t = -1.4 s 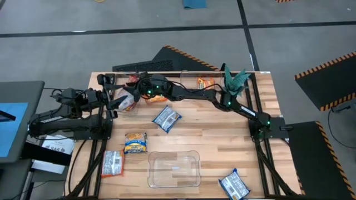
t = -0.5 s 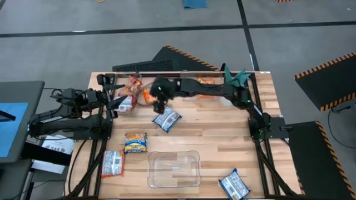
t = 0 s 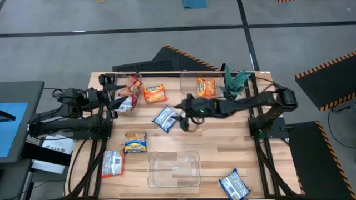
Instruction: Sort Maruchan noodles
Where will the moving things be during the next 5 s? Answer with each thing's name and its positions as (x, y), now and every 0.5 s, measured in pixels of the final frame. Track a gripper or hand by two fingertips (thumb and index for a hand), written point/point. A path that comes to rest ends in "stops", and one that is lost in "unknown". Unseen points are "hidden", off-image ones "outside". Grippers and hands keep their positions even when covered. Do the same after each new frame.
blue noodle packet: (167, 119) (167, 119) (167, 119) (167, 119) (167, 119) (169, 119) (167, 118) (156, 111) (159, 130) (159, 154) (166, 162)
robot's left gripper: (127, 86)/(129, 95) (140, 95)/(140, 103) (149, 102)/(149, 110) (159, 111)/(157, 118) (157, 118)/(154, 123) (160, 117)/(157, 122) (160, 116)/(160, 117) (155, 105)/(155, 105) (155, 116)/(155, 116) (159, 147)/(159, 147) (166, 158)/(166, 158)
robot's right gripper: (170, 116)/(173, 107) (175, 120)/(177, 111) (179, 119)/(181, 109) (185, 123)/(187, 113) stops

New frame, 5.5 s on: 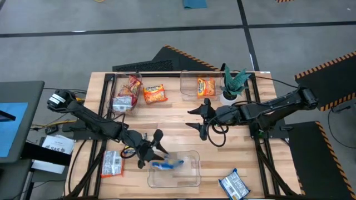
blue noodle packet: (168, 164) (176, 172) stops
blue noodle packet: (136, 143) (136, 143) (136, 143) (136, 143) (139, 142) (145, 142) (151, 141) (156, 158) (159, 166) (162, 169) (165, 172)
robot's left gripper: (168, 154)/(165, 159) (155, 142)/(151, 151) (143, 147)/(140, 155) (146, 146)/(143, 154) (146, 145)/(145, 147) (144, 136)/(144, 136) (148, 136)/(148, 136) (150, 158)/(150, 158) (157, 168)/(157, 168) (165, 166)/(163, 170) (161, 151)/(157, 162)

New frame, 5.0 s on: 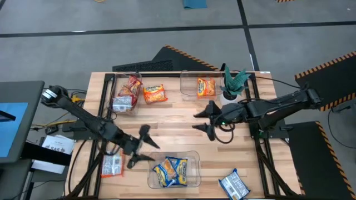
blue noodle packet: (234, 186) (234, 186) (234, 186) (233, 185) (219, 160) (216, 145) (216, 145) (216, 144) (216, 144) (219, 139) (206, 139)
robot's left gripper: (160, 149)/(156, 160) (151, 138)/(147, 150) (151, 138)/(147, 149) stops
robot's right gripper: (192, 127)/(193, 117) (217, 166)/(221, 159) (232, 187)/(240, 183) (229, 185)/(238, 181) (215, 156)/(223, 151) (213, 141)/(221, 135) (216, 144)/(224, 139) (212, 153)/(219, 147) (212, 151)/(220, 147) (220, 144)/(220, 144) (209, 135)/(209, 135)

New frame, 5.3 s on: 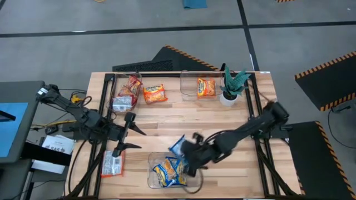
blue noodle packet: (181, 149) (183, 156) (184, 162) (185, 168) stops
orange noodle packet with white label: (113, 163) (113, 163) (113, 163) (113, 163) (113, 163) (113, 163) (113, 163) (113, 163) (113, 163) (115, 159) (117, 154)
robot's left gripper: (146, 135)/(142, 147) (145, 135)/(141, 147) (145, 135)/(141, 147) (146, 133)/(142, 145) (146, 129)/(144, 141) (150, 124)/(149, 135) (150, 126)/(148, 135) (127, 144)/(125, 152) (121, 149)/(120, 156) (120, 149)/(118, 157) (122, 151)/(122, 152)
robot's right gripper: (183, 154)/(184, 153) (184, 172)/(184, 171) (186, 174)/(186, 166) (195, 165)/(196, 154) (211, 154)/(214, 144) (210, 141)/(215, 132) (204, 136)/(209, 127) stops

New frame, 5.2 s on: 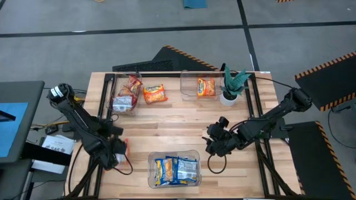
orange noodle packet with white label: (118, 152) (142, 115) (174, 89) (194, 76) (192, 79) (191, 88) stops
robot's left gripper: (123, 145)/(123, 145) (140, 110)/(140, 110) (173, 83)/(173, 83) (195, 71)/(195, 71) (191, 67)/(192, 72) (181, 62)/(183, 71) (163, 75)/(164, 83) (164, 93)/(164, 101) (163, 92)/(162, 100) (163, 93)/(162, 99) (165, 89)/(165, 89)

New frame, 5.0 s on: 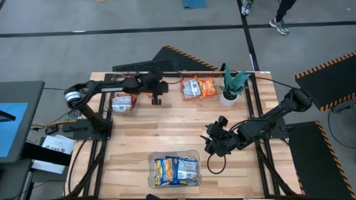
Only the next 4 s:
orange noodle packet: (156, 89) (170, 87) (185, 85) (199, 83) (204, 87) stops
human hand: outside outside outside (339, 27)/(335, 29) (340, 60)/(335, 60) (338, 87)/(333, 87) outside outside outside
robot's left gripper: (165, 89)/(165, 89) (185, 80)/(185, 80) (200, 78)/(200, 78) (200, 75)/(200, 79) (191, 66)/(191, 74) (164, 88)/(163, 95) (143, 116)/(142, 117) (136, 129)/(136, 129) (134, 129)/(134, 129)

